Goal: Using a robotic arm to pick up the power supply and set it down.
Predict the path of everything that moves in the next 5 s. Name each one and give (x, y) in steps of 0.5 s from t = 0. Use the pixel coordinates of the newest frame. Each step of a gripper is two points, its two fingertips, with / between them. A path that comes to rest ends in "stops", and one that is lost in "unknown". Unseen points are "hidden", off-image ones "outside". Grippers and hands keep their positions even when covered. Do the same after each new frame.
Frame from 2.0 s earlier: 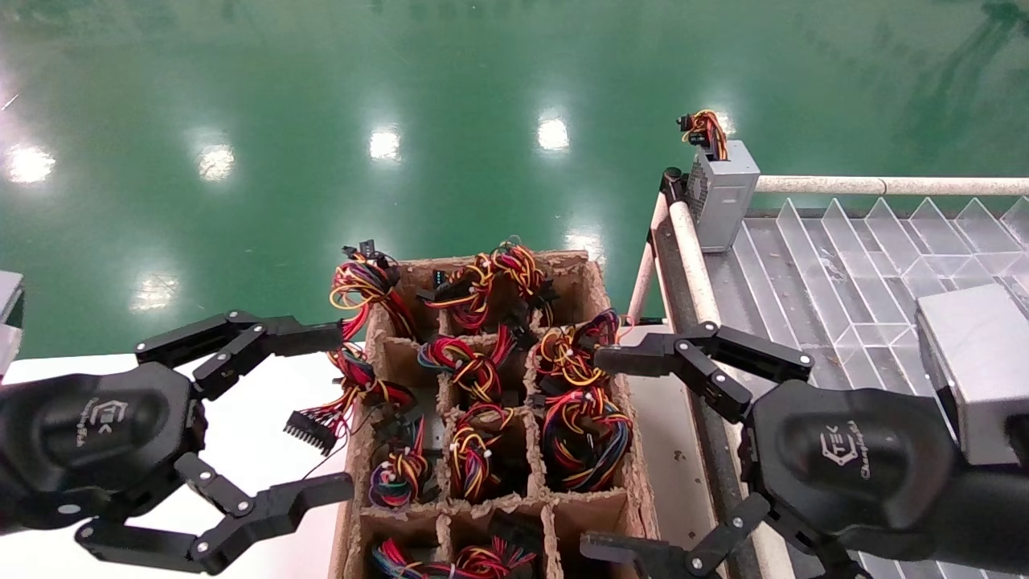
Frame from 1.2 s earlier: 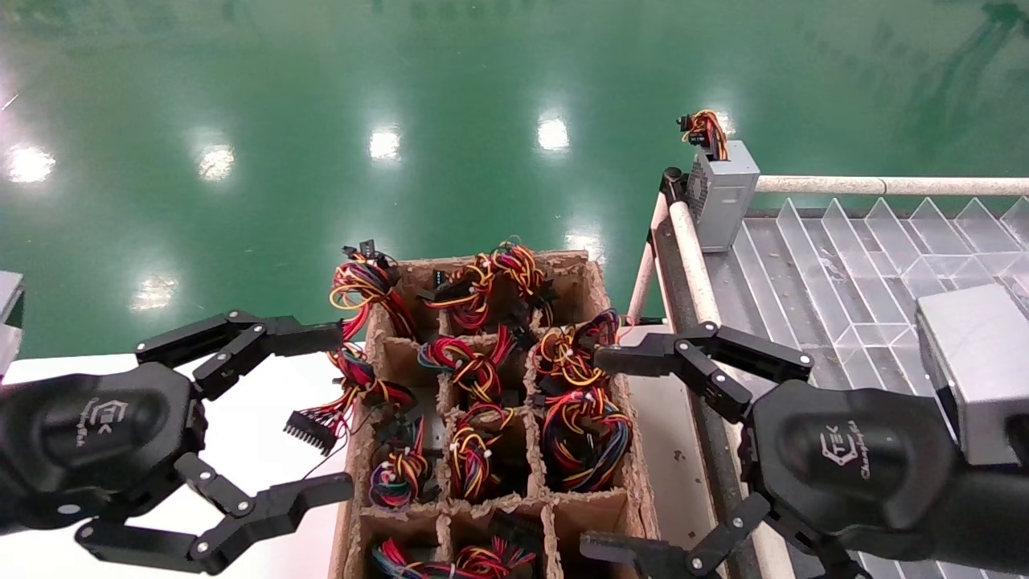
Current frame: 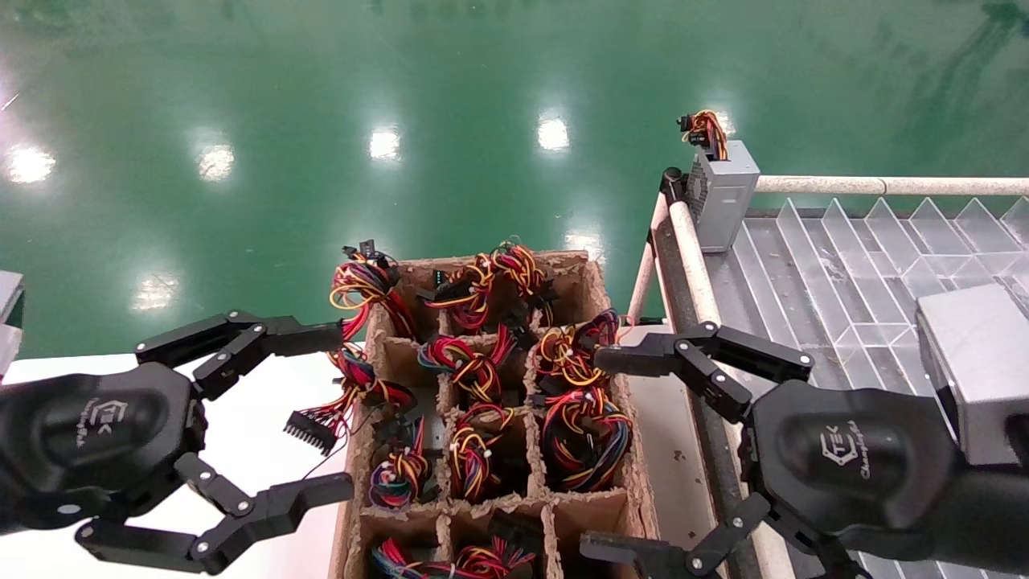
gray power supply with colored cables: (486, 457) (486, 457) (486, 457) (486, 457) (486, 457) (486, 457) (486, 457) (486, 454) (480, 416) (543, 341) (622, 259)
robot's left gripper: (346, 480)/(342, 334) (348, 477)/(343, 335) (361, 456)/(356, 348) (373, 419)/(370, 375) (374, 401)/(374, 391) stops
robot's right gripper: (597, 563)/(599, 411) (593, 564)/(595, 415) (515, 558)/(526, 441) (451, 542)/(467, 446) (449, 549)/(464, 464) (458, 533)/(468, 482) (467, 514)/(470, 496) (467, 485)/(469, 474) (450, 369)/(452, 358) (498, 109)/(502, 97) (630, 33)/(635, 23)

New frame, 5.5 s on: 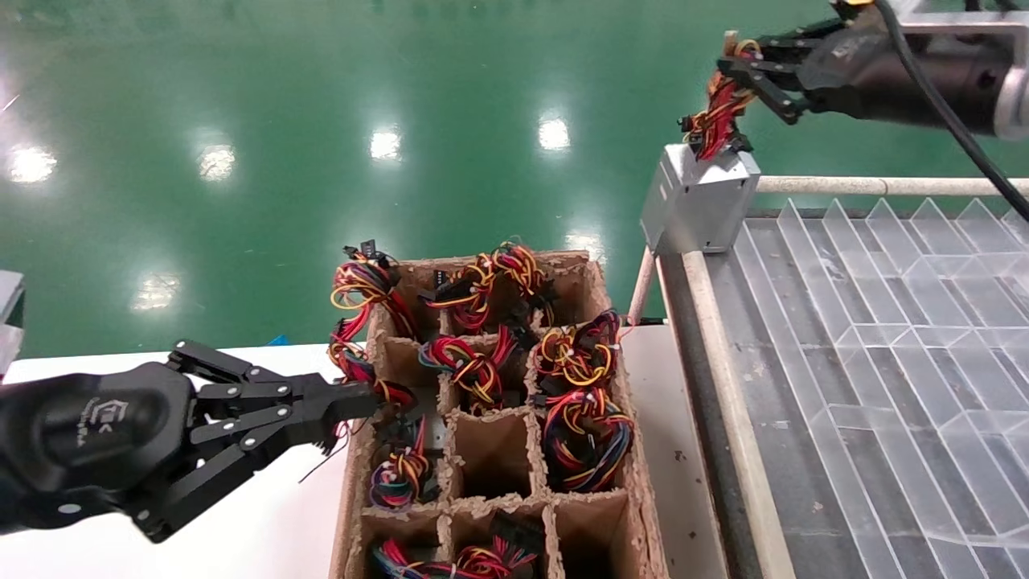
gray power supply with colored cables: (701, 177) (728, 174) (741, 177) (783, 183) (767, 190) (750, 193) (744, 193) (749, 184) (751, 196) (746, 215) (744, 219)
robot's right gripper: (711, 80)/(716, 73) (759, 79)/(764, 73) (783, 79)/(789, 73) (803, 84)/(809, 78) (766, 100)/(771, 94) (755, 91)/(760, 85) (756, 95)/(761, 89) (767, 80)/(773, 74) (768, 93)/(774, 88) (748, 123)/(754, 118) (730, 134)/(738, 127)

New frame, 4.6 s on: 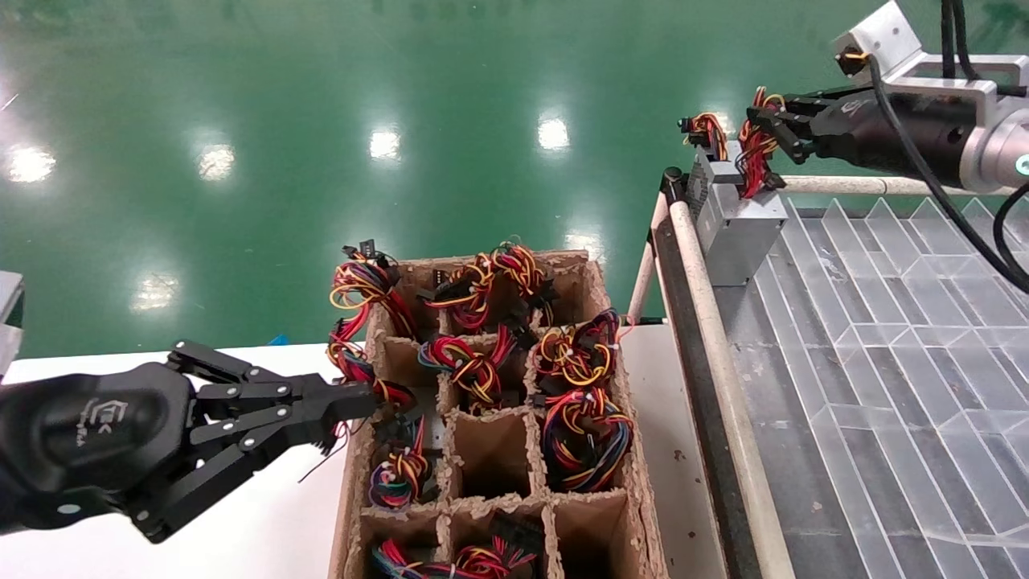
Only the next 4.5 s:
robot's left gripper: (374, 400)/(374, 392) (374, 400)/(374, 392) (374, 400)/(374, 392) (374, 400)/(374, 392) (374, 400)/(374, 392) (374, 403)/(374, 389) (372, 425)/(368, 370) (358, 461)/(353, 345) (347, 478)/(342, 335) (346, 480)/(341, 334)
robot's right gripper: (744, 126)/(750, 122) (726, 135)/(735, 127) (718, 128)/(740, 107) (706, 121)/(747, 77) (687, 145)/(735, 91) (658, 199)/(700, 137) (623, 307)/(653, 226) (598, 519)/(605, 382) outside/(596, 433) (597, 573)/(598, 418)

